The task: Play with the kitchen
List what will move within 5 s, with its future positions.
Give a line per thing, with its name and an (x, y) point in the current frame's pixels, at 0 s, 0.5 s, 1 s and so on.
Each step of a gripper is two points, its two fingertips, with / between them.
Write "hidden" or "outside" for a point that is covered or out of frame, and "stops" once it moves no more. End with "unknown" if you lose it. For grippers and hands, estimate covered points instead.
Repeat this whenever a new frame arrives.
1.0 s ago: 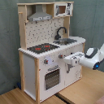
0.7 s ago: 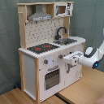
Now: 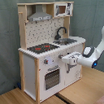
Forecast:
white robot gripper: (61, 57)/(68, 53) (60, 57)/(66, 55) (59, 57)/(62, 55) (59, 56)/(62, 56) (59, 56)/(62, 56) (59, 56)/(62, 56) (60, 56)/(62, 57) (60, 55)/(61, 57) (60, 55)/(61, 57) stops

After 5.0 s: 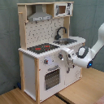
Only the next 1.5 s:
white robot gripper: (60, 55)/(61, 58) (60, 54)/(61, 59) (61, 55)/(62, 62) (62, 55)/(62, 64)

